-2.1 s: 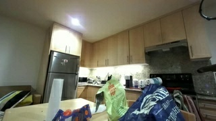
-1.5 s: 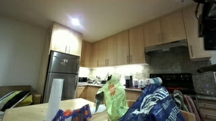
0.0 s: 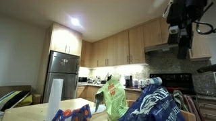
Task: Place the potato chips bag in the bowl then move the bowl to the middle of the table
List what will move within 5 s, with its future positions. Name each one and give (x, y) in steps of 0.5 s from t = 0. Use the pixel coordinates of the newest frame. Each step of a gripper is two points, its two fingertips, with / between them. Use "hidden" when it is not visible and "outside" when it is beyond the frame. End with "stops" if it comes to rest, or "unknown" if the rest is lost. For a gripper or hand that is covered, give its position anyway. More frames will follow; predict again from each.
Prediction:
blue potato chips bag: (154, 108) (154, 108) (154, 108) (154, 108) (154, 108) (156, 108) (159, 108) (152, 104) (138, 90) (136, 80) (136, 82)
gripper: (179, 58)/(172, 44) (177, 68)/(170, 61) (167, 74)/(158, 73) (164, 80)/(155, 80) (161, 88)/(152, 87) (157, 91)/(151, 91) (152, 92)/(150, 92) (145, 82)/(145, 82) (137, 51)/(137, 50) (135, 37)/(135, 37) (137, 45)/(137, 45)

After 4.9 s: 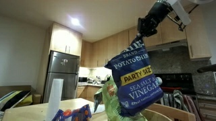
blue potato chips bag: (135, 79) (141, 89) (146, 95) (150, 100) (148, 99) (149, 98) (149, 96) stops
gripper: (136, 41)/(136, 41) (139, 52)/(139, 52) (145, 63)/(145, 63) (153, 73)/(152, 73) (153, 72)/(152, 72) (154, 69)/(149, 71) (155, 64)/(145, 66) (151, 53)/(141, 52) (147, 45)/(136, 40) (147, 45)/(137, 39) (163, 63)/(159, 62)

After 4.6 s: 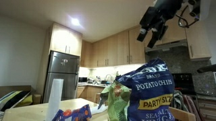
gripper: (148, 47)/(139, 41) (168, 68)/(165, 68) (176, 80)/(177, 85) (180, 84)/(182, 90) (200, 106)/outside outside outside outside outside outside outside

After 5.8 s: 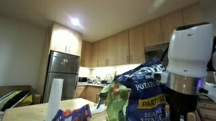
blue potato chips bag: (147, 95) (144, 95) (138, 94) (132, 94) (132, 94) (132, 94) (131, 94) (130, 94) (128, 93) (121, 92) (117, 91)
green snack bag: (116, 100) (114, 100) (110, 100) (108, 99) (108, 99) (108, 99) (107, 99) (107, 99) (106, 99) (103, 99) (101, 98)
wooden bowl: (137, 120) (134, 120) (130, 120) (128, 120) (128, 120) (128, 120) (127, 120) (126, 120) (125, 120) (120, 120) (117, 119)

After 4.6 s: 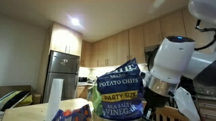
blue potato chips bag: (120, 91) (116, 91) (113, 91) (113, 91) (113, 91) (113, 91) (113, 91) (113, 91) (113, 91) (111, 90) (106, 89)
green snack bag: (102, 98) (101, 98) (100, 98) (100, 98) (100, 98) (100, 98) (100, 98) (100, 98) (99, 98) (97, 97) (94, 96)
wooden bowl: (118, 120) (116, 119) (114, 119) (114, 119) (114, 119) (114, 119) (114, 119) (114, 119) (114, 118) (111, 118) (107, 117)
gripper: outside outside (129, 117)/(129, 117) (126, 116)/(126, 116) outside outside outside outside outside outside (131, 119)/(131, 119)

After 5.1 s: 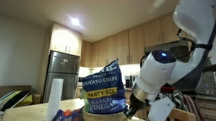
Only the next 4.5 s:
blue potato chips bag: (104, 89) (100, 88) (101, 89) (98, 89) stops
wooden bowl: (106, 116) (103, 115) (103, 116) (101, 115) stops
gripper: (129, 118)/(129, 118) (125, 116)/(125, 116) (124, 118)/(124, 118) (118, 115)/(118, 115) (117, 115)/(117, 115) outside outside (152, 112)/(152, 112) (147, 93)/(147, 93) (147, 92)/(147, 92)

